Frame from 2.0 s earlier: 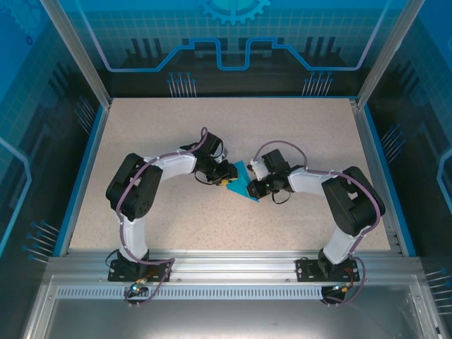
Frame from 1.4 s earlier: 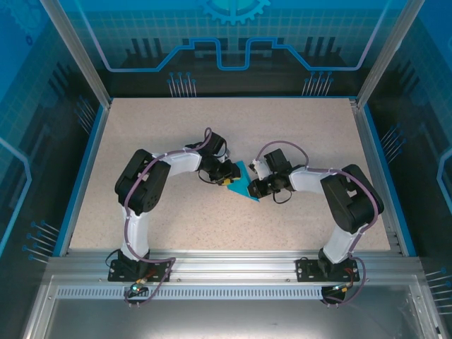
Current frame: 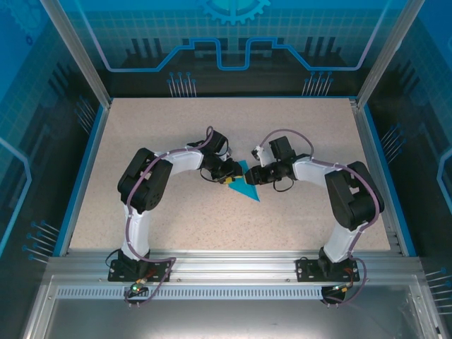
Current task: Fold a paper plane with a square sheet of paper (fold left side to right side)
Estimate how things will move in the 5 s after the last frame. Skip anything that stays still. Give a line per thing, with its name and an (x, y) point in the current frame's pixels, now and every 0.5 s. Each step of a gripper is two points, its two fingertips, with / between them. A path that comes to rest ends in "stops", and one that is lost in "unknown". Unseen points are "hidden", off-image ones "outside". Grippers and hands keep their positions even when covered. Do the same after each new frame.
robot's right gripper: (245, 180)/(250, 179) (247, 185)/(249, 185) (248, 185)/(250, 185) (248, 184)/(250, 184) (248, 184)/(250, 184) (248, 184)/(250, 184) (248, 184)/(250, 184) (250, 183)/(254, 184) (250, 182)/(253, 182) (249, 192)/(253, 193) (250, 194)/(254, 195)

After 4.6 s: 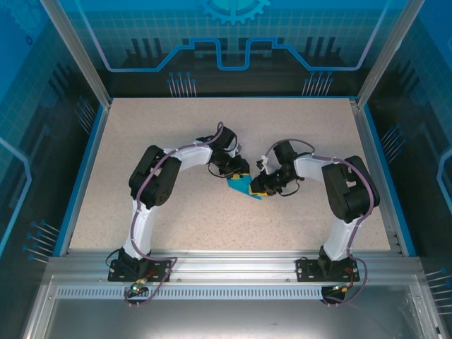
robot's left gripper: (241, 177)/(248, 175) (242, 177)/(249, 174) (241, 174)/(250, 171) (241, 172)/(251, 169) (240, 169)/(252, 165) (229, 175)/(238, 171) (233, 182)/(240, 179) stops
robot's right gripper: (250, 193)/(253, 194) (251, 195)/(254, 196) (252, 181)/(258, 183) (248, 182)/(254, 184) (251, 184)/(251, 185) (251, 186)/(251, 186) (250, 185)/(252, 186) (246, 180)/(250, 181) (247, 182)/(248, 182) stops

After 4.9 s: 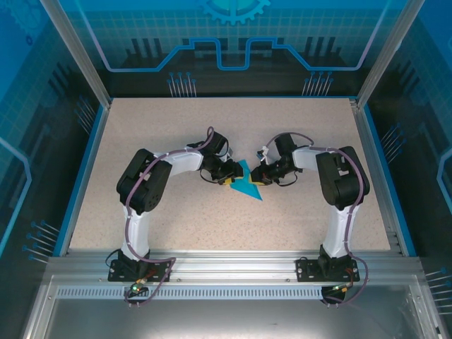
robot's left gripper: (234, 181)/(242, 178) (234, 181)/(242, 178) (234, 181)/(242, 178) (234, 181)/(242, 178) (237, 175)/(244, 172) stops
robot's right gripper: (249, 182)/(250, 182) (249, 182)/(250, 182) (250, 181)/(251, 182) (250, 182)/(251, 182) (250, 182)/(251, 182) (250, 182)/(251, 182) (250, 179)/(254, 181) (249, 183)/(253, 184) (247, 192)/(252, 193) (249, 193)/(254, 195) (250, 195)/(255, 197)

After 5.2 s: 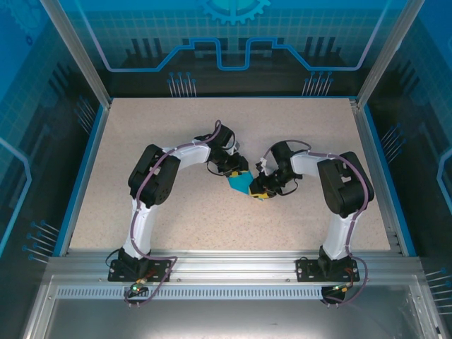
robot's left gripper: (240, 175)/(247, 172) (240, 175)/(247, 172) (240, 175)/(247, 172) (240, 175)/(247, 172) (241, 175)/(247, 173) (244, 175)/(251, 173) (249, 185)/(257, 183) (250, 187)/(257, 185) (242, 179)/(249, 177) (231, 170)/(237, 167) (223, 164)/(230, 161)
robot's right gripper: (250, 196)/(255, 197) (259, 203)/(263, 204) (250, 185)/(250, 185) (251, 190)/(251, 190) (259, 198)/(259, 198) stops

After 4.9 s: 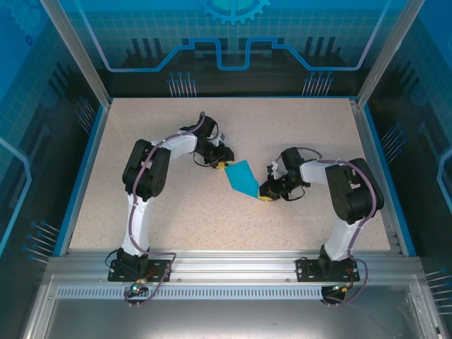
blue folded paper: (244, 179) (244, 179) (245, 180) (245, 180) (245, 180) (245, 180) (245, 180) (245, 180) (245, 180) (246, 169) (248, 155)
robot's left gripper: (226, 165)/(232, 162) (227, 159)/(234, 157) (240, 175)/(247, 173) (240, 175)/(247, 173) (240, 175)/(247, 173) (240, 175)/(247, 173) (236, 168)/(248, 165) (230, 174)/(240, 169) (237, 174)/(245, 169) (243, 169)/(244, 168) (247, 131)/(248, 131)
robot's right gripper: (259, 198)/(259, 198) (259, 198)/(259, 198) (261, 198)/(261, 198) (255, 182)/(255, 182) (251, 188)/(251, 188) (265, 199)/(265, 199) (270, 195)/(278, 198) (261, 174)/(269, 176) (262, 175)/(270, 177) (268, 171)/(281, 176) (279, 154)/(286, 160)

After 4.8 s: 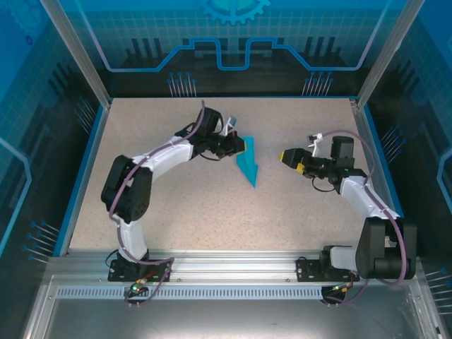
blue folded paper: (246, 158) (250, 151) (254, 145) (257, 138) (253, 141) (236, 158) (240, 171) (242, 175) (242, 175) (244, 176) (247, 178)
robot's left gripper: (246, 149)/(246, 149) (251, 124)/(252, 124) (254, 126)/(254, 126) (250, 129)/(255, 132) (200, 139)/(216, 141) (168, 145)/(189, 143) (165, 148)/(187, 145) (199, 160)/(217, 153) (222, 168)/(235, 161) (234, 166)/(236, 165) (242, 166)/(243, 166)
robot's right gripper: (279, 157)/(289, 164) (273, 155)/(277, 155) (265, 150)/(267, 150) (267, 152)/(267, 152) (265, 154)/(265, 154) (251, 170)/(251, 169) (239, 192)/(249, 177) (258, 171)/(282, 164) (271, 175)/(285, 178) (266, 172)/(277, 176) (258, 161)/(265, 165)

